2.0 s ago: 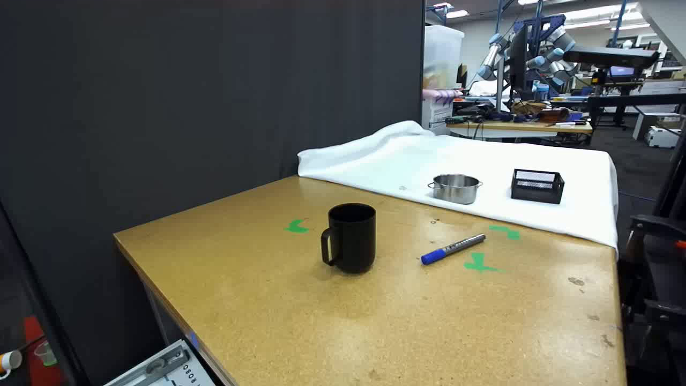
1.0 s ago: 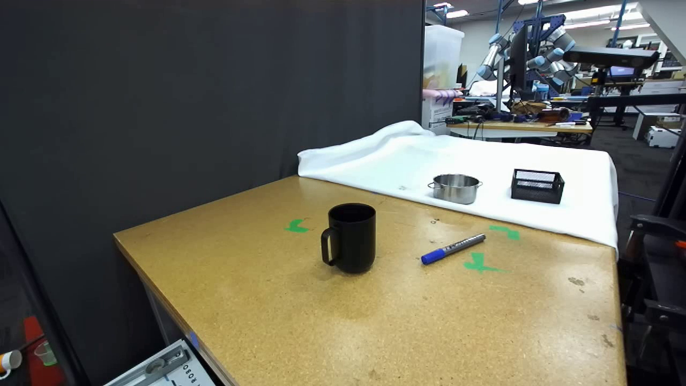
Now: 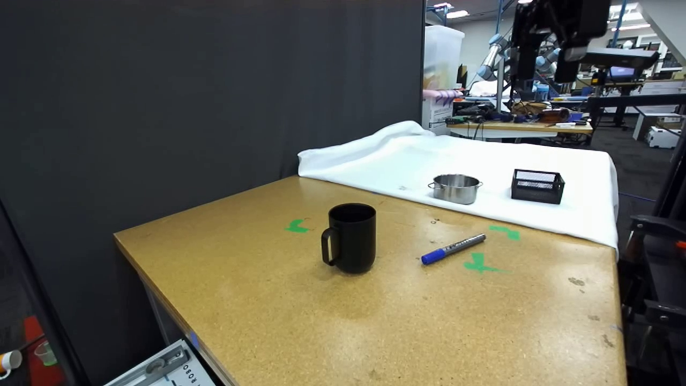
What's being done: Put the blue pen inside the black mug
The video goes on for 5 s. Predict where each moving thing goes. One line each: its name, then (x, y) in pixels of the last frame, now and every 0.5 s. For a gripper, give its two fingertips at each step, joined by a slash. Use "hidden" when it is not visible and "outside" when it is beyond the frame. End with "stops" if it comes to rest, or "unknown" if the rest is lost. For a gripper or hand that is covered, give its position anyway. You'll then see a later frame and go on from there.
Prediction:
gripper: (523, 78)/(561, 81) (485, 104)/(530, 110) (482, 107)/(527, 113) (465, 138)/(511, 147) (452, 189)/(496, 198) (433, 210)/(476, 223) (432, 209)/(475, 222) (428, 218)/(469, 234) (427, 236)/(464, 253) (421, 247)/(450, 264) (424, 250)/(434, 257)

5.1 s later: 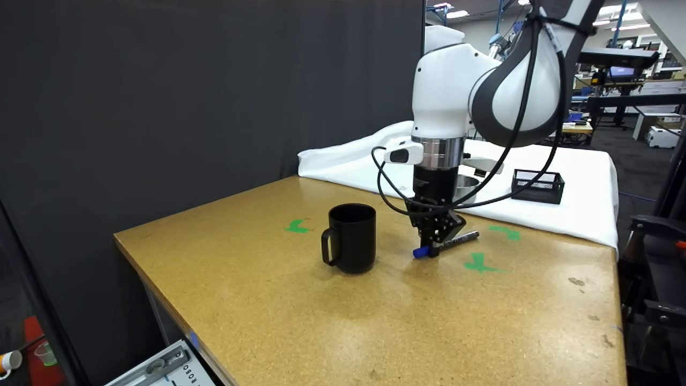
blue-capped marker pen: (446, 244) (436, 229) (421, 195) (409, 175) (401, 168) (393, 161) (371, 162) (345, 164) (320, 166) (325, 172) (320, 161)
gripper: (425, 251)/(431, 256) (418, 242)/(425, 245) (396, 197)/(402, 200) (394, 161)/(401, 162) (400, 165)/(407, 166) (379, 159)/(387, 160) (337, 131)/(343, 131) (311, 146)/(318, 148) (298, 155)/(303, 157) (297, 154)/(302, 156) (315, 159)/(319, 162)

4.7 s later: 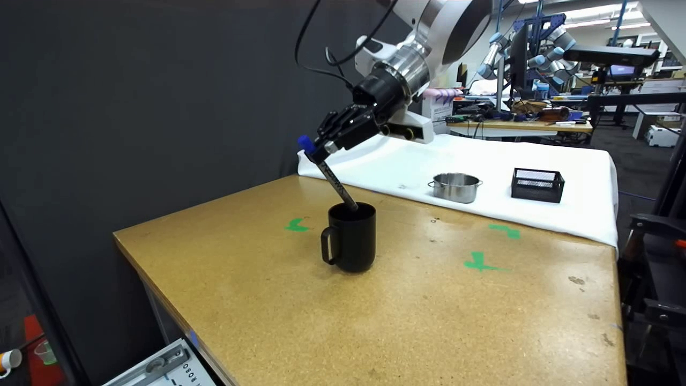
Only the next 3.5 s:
blue-capped marker pen: (329, 174) (316, 155) (310, 148) (330, 169) (337, 184) (341, 203) (341, 211) (342, 218)
gripper: (312, 163)/(316, 166) (301, 144)/(306, 146) (290, 131)/(295, 133) (312, 155)/(317, 157) (319, 173)/(324, 175) (321, 191)/(326, 194) (311, 175)/(328, 184) (310, 122)/(329, 130)

